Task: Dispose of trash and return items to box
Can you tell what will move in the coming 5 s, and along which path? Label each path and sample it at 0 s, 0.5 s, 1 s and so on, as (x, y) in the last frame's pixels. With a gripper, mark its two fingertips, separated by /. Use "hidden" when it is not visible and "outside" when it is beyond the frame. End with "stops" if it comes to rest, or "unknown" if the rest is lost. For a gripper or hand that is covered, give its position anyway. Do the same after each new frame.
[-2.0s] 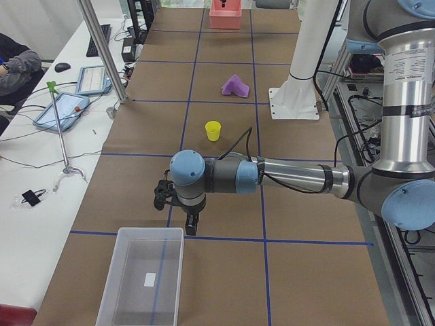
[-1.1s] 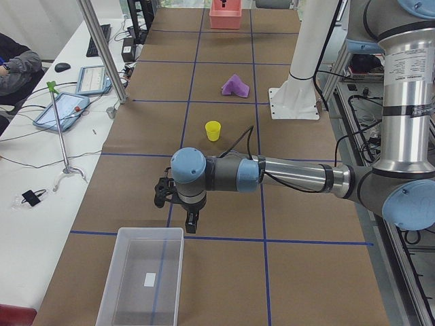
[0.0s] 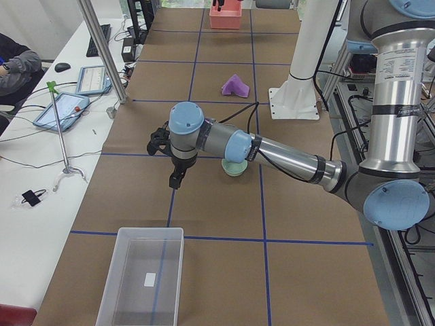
yellow cup: hidden hidden (213, 130) (213, 130) (213, 129) (214, 128) (214, 126) (202, 138) (185, 164) (163, 209) (143, 251)
robot's left gripper: (177, 185)/(188, 164) (196, 162)/(201, 143) (211, 146)/(214, 131) (209, 137)/(211, 123) (208, 138)/(209, 129) (208, 140)/(209, 132) (209, 132)/(209, 132) (203, 132)/(204, 132) (179, 166)/(179, 166) (142, 214)/(142, 213) (133, 259)/(134, 259)
robot's right gripper: (217, 12)/(213, 7) (214, 19)/(212, 14) (213, 29)/(211, 22) (212, 31)/(211, 24) stops

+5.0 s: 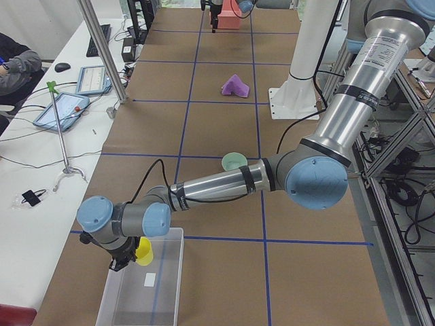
robot's left gripper: (133, 258)/(134, 257) (138, 261)/(139, 261) (141, 256)/(142, 254) (130, 256)/(141, 239) (120, 227)/(134, 204) (161, 184)/(169, 163) (191, 170)/(199, 152) (208, 171)/(216, 154) (224, 174)/(229, 157) (224, 176)/(229, 161) (224, 172)/(225, 168)

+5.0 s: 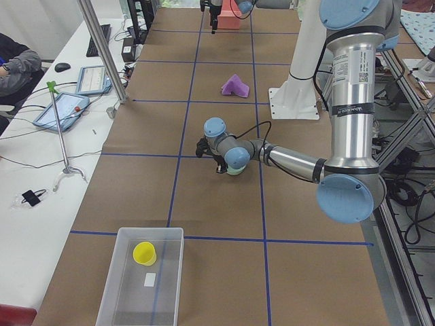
pale green bowl: (234, 163) (232, 158) hidden (215, 160) (177, 191) (161, 227) (154, 264) (152, 282) stops
robot's left gripper: (224, 173)/(226, 168) (224, 167)/(224, 167) (219, 161)/(219, 161) (203, 170)/(203, 170) (168, 198)/(168, 198) (134, 254)/(134, 254) (137, 297)/(137, 297) (144, 294)/(144, 293) (145, 292)/(147, 288) (122, 296)/(136, 269) (119, 240)/(130, 213)
robot's right gripper: (212, 34)/(210, 27) (212, 35)/(210, 27) (211, 35)/(210, 27) (211, 35)/(210, 27) (211, 35)/(210, 27) (211, 35)/(210, 27) (211, 35)/(210, 27) (211, 35)/(210, 27) (211, 35)/(210, 27) (211, 35)/(210, 28) (212, 45)/(212, 38)

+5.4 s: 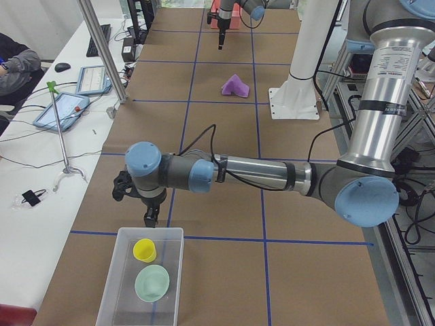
purple cloth: (235, 86) (235, 86) (234, 86) (232, 84) (229, 82) (226, 76) (221, 50) (216, 23) (215, 6) (225, 6) (226, 8)
robot's left gripper: (154, 223)/(161, 198) (184, 222)/(189, 199) (186, 223)/(191, 200) (187, 224)/(191, 200) (187, 224)/(191, 201) (189, 226)/(193, 203) (197, 235)/(201, 211) stops
robot's right gripper: (218, 51)/(219, 43) (230, 61)/(230, 52) (237, 77)/(237, 68) (236, 80)/(236, 74) (233, 77)/(233, 77) (224, 66)/(224, 66) (209, 39)/(209, 39) (207, 8)/(207, 7) outside outside (224, 0)/(224, 0)

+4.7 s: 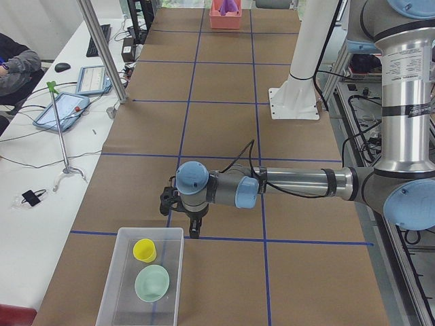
purple cloth: (228, 6) (225, 9) (224, 10) (224, 12) stops
robot's left gripper: (196, 234)/(200, 209) (197, 235)/(201, 211) (205, 240)/(207, 216) (213, 234)/(215, 210) (216, 235)/(220, 210) (217, 245)/(220, 219) (212, 244)/(216, 218) stops
robot's right gripper: outside (224, 2)/(224, 1) (218, 5)/(217, 1) (210, 4)/outside (205, 5)/outside (208, 8)/(207, 2) (209, 10)/(208, 5) stops

